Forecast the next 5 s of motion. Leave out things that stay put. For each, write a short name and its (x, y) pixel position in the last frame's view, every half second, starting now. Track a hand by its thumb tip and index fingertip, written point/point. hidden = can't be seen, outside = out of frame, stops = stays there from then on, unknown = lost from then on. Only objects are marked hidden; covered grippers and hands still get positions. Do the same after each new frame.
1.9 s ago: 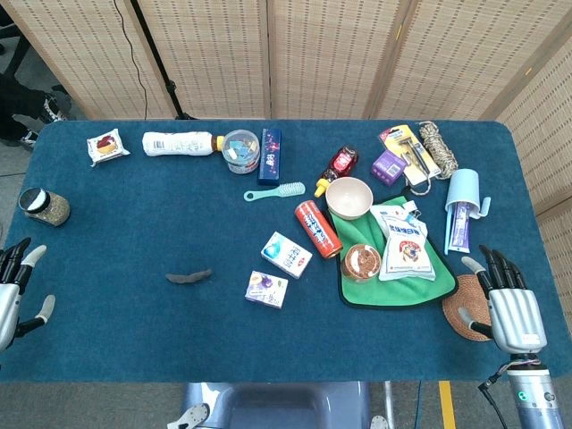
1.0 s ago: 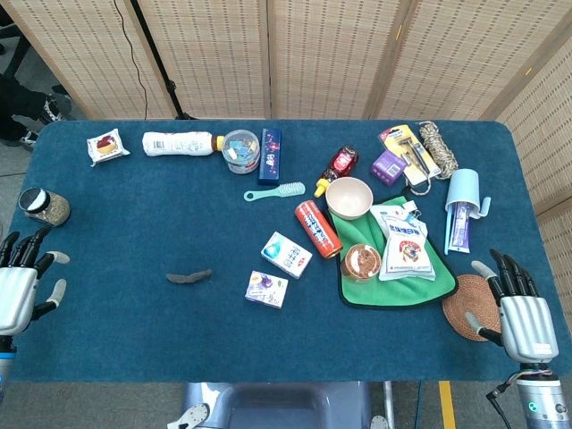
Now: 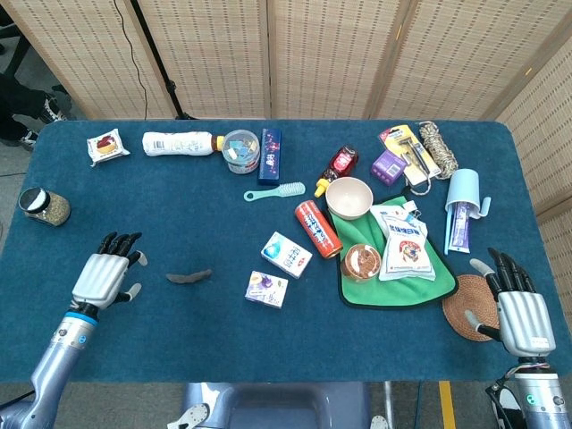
gray clay strip: (189, 278) (189, 278) (189, 278) (189, 278) (190, 278) (191, 278) (192, 276) (191, 270) (187, 256) (206, 247) (233, 250)
left robot hand: (139, 285)/(145, 264) (162, 285)/(166, 267) (173, 286)/(177, 270) (177, 286)/(180, 272) (179, 285)/(182, 273) (179, 281)/(182, 273) (178, 276)/(183, 270) (177, 269)/(183, 264) (172, 251)/(177, 248) (189, 240)/(197, 236) (219, 242)/(226, 239)
right robot hand: (467, 312)/(472, 261) (469, 313)/(475, 261) (474, 314)/(479, 262) (477, 316)/(483, 264) (479, 316)/(486, 265) (477, 315)/(484, 264) (477, 316)/(484, 264) (472, 314)/(479, 263) (451, 306)/(454, 258) (409, 293)/(404, 249) (379, 285)/(375, 249)

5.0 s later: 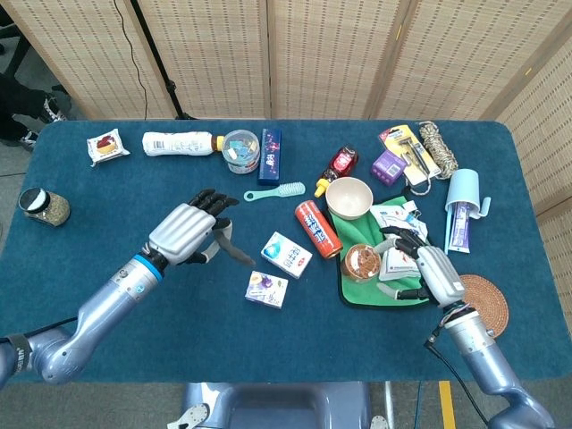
gray clay strip: (233, 250) (262, 246) (287, 245) (303, 245) (312, 246) (319, 247) (324, 249) (327, 252) (329, 252) stops
left robot hand: (219, 242)/(226, 239) (246, 239)/(254, 236) (272, 238)/(279, 234) (287, 238)/(294, 234) (295, 240)/(302, 235) (302, 241)/(308, 236) (307, 242)/(314, 238) (312, 244)/(318, 240) (315, 245)/(320, 241) stops
right robot hand: (379, 285)/(375, 249) (361, 273)/(360, 249) (353, 268)/(355, 248) (351, 268)/(353, 246) (349, 266)/(350, 245) (344, 263)/(344, 248) (340, 265)/(338, 250) stops

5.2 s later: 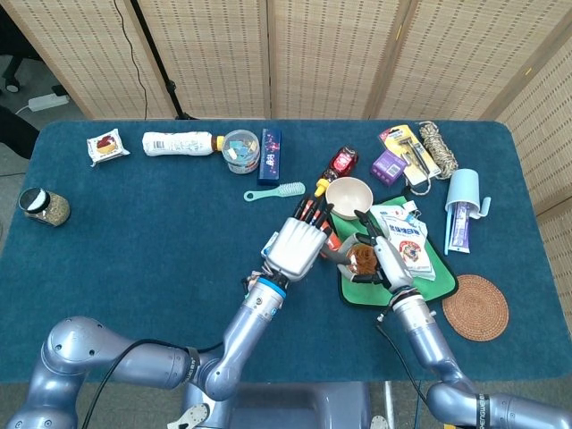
gray clay strip: (333, 255) (332, 255) (332, 255) (332, 255) (332, 254) (332, 251) (330, 248) (317, 238) (292, 228) (258, 226) (230, 230)
left robot hand: (318, 248)/(324, 244) (317, 248)/(323, 244) (317, 248)/(323, 245) (316, 248)/(322, 244) (314, 246)/(319, 243) (310, 244)/(315, 240) (305, 240)/(311, 236) (289, 229)/(295, 224) (265, 220)/(272, 216) (234, 219)/(241, 215) (207, 221)/(213, 218)
right robot hand: (340, 266)/(340, 254) (341, 266)/(342, 255) (342, 265)/(344, 257) (344, 265)/(345, 257) (346, 265)/(348, 256) (349, 265)/(351, 256) (353, 265)/(355, 256) (361, 265)/(362, 257) (369, 265)/(368, 258) (376, 269)/(375, 261) (382, 271)/(382, 264)

